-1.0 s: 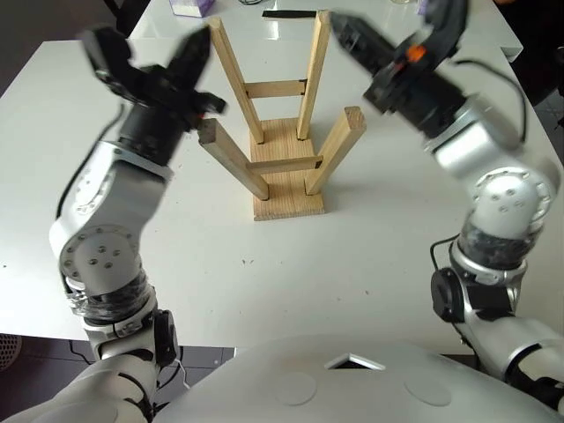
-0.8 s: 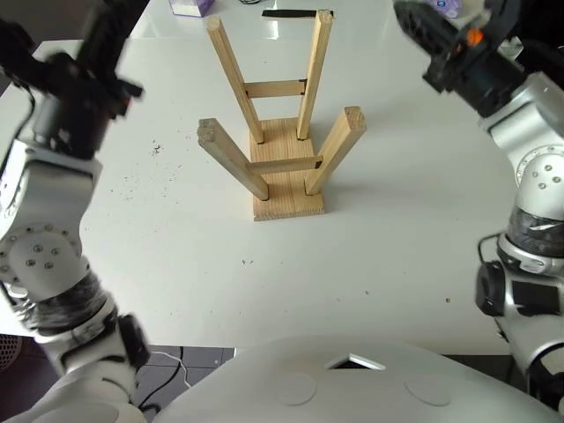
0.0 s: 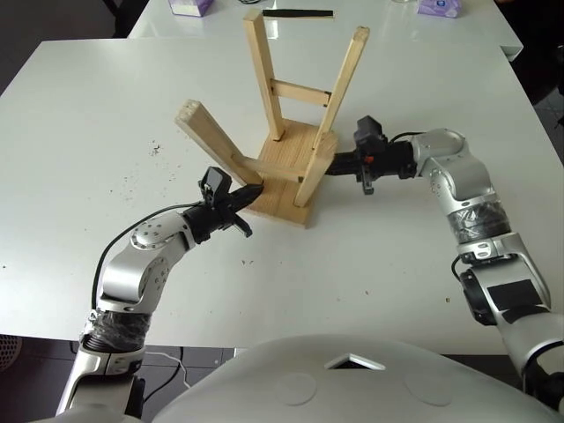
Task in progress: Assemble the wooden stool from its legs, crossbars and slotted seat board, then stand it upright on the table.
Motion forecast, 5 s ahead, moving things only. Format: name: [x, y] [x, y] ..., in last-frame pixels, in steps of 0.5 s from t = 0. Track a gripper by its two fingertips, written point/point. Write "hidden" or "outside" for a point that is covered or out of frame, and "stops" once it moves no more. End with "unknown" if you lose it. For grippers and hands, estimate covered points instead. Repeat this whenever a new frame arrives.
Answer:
wooden stool: [282, 145] [268, 159] [264, 155] [267, 155] [273, 156] [292, 160] [308, 164] [317, 171] [325, 177] [324, 177] [321, 175]
left gripper: [263, 188]/[261, 186] [246, 192]/[244, 190] [209, 207]/[207, 205] [232, 237]/[231, 236] [235, 233]/[233, 231] [239, 229]/[237, 227] [242, 227]/[240, 225] [244, 234]/[242, 232] [245, 241]/[244, 239] [242, 235]/[240, 234] [236, 226]/[234, 225]
right gripper: [312, 167]/[313, 164] [292, 201]/[294, 199] [368, 165]/[369, 164] [346, 171]/[348, 170] [344, 177]/[345, 175] [356, 197]/[358, 195] [370, 214]/[372, 212] [387, 223]/[389, 221] [405, 231]/[406, 229] [405, 229]/[407, 227] [402, 225]/[404, 223]

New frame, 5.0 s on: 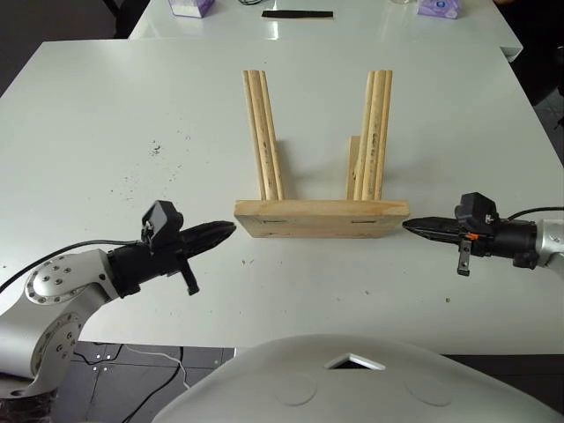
wooden stool: [321, 175] [320, 176] [318, 176] [316, 173] [318, 161] [322, 124] [316, 63] [307, 50] [299, 84] stops
left gripper: [236, 226]/[234, 225] [237, 244]/[229, 223] [251, 241]/[241, 211] [261, 232]/[251, 209] [260, 221]/[252, 205] [246, 168]/[240, 155] [214, 63]/[216, 61] [201, 26]/[207, 37] [196, 62]/[203, 81] [161, 51]/[169, 70] [127, 41]/[136, 58]
right gripper: [402, 225]/[404, 223] [394, 235]/[398, 212] [380, 246]/[385, 214] [362, 239]/[370, 214] [368, 222]/[375, 206] [390, 166]/[396, 152] [411, 62]/[410, 57] [407, 23]/[401, 31] [399, 52]/[392, 73] [441, 38]/[430, 58] [482, 25]/[468, 43]

